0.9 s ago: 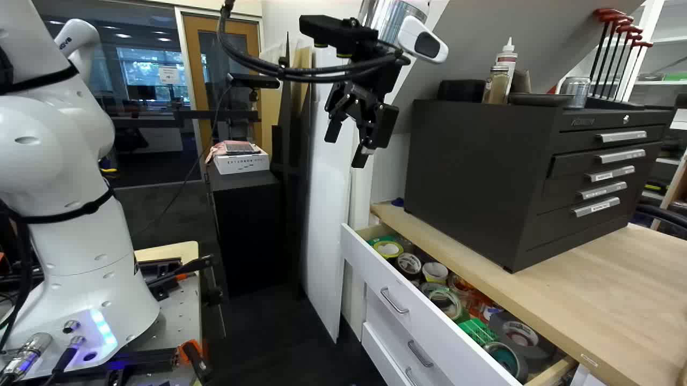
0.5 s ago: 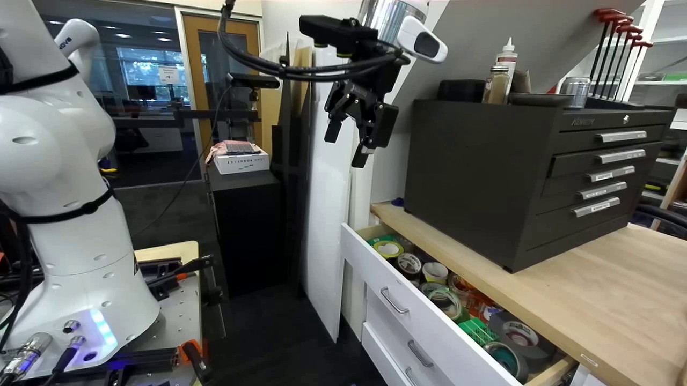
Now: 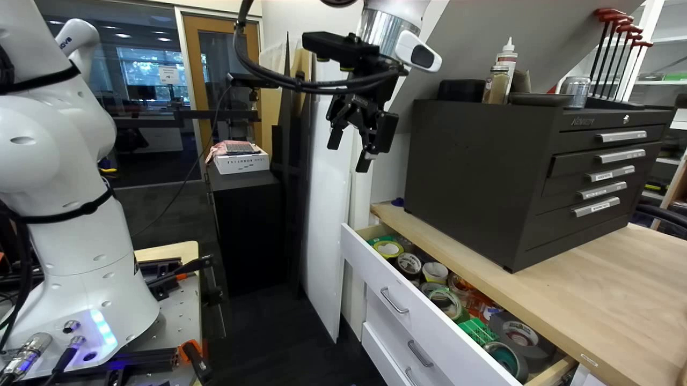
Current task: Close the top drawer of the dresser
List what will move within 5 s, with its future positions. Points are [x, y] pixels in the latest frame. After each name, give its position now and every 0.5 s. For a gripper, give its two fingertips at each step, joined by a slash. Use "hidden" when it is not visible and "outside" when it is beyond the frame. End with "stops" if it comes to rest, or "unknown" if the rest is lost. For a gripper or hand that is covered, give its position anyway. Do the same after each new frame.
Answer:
gripper: [361, 170]/[334, 150] [378, 205]/[349, 188] [384, 228]/[356, 213] [384, 230]/[356, 215] [385, 262]/[359, 245] [383, 280]/[362, 262] [385, 284]/[365, 266] [383, 287]/[363, 269] [391, 301]/[372, 284] [401, 304]/[384, 286] [410, 304]/[392, 286]

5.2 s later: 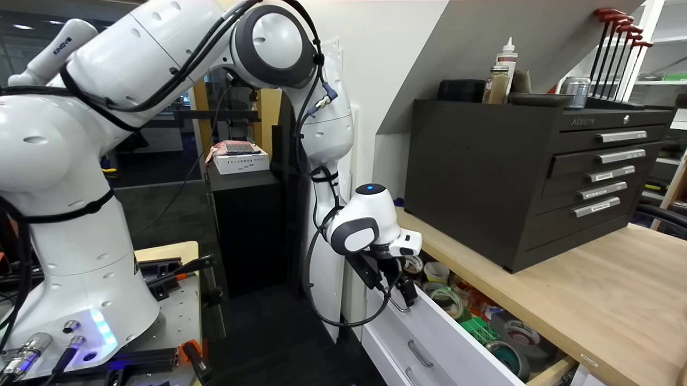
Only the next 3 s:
white drawer with tape rolls: [453, 316] [460, 317] [471, 318] [478, 318] stops
gripper: [411, 304]/[394, 286] [421, 300]/[403, 282] [435, 290]/[416, 274] [435, 277]/[417, 261] [411, 270]/[394, 253] [389, 265]/[374, 247] [388, 264]/[374, 245]

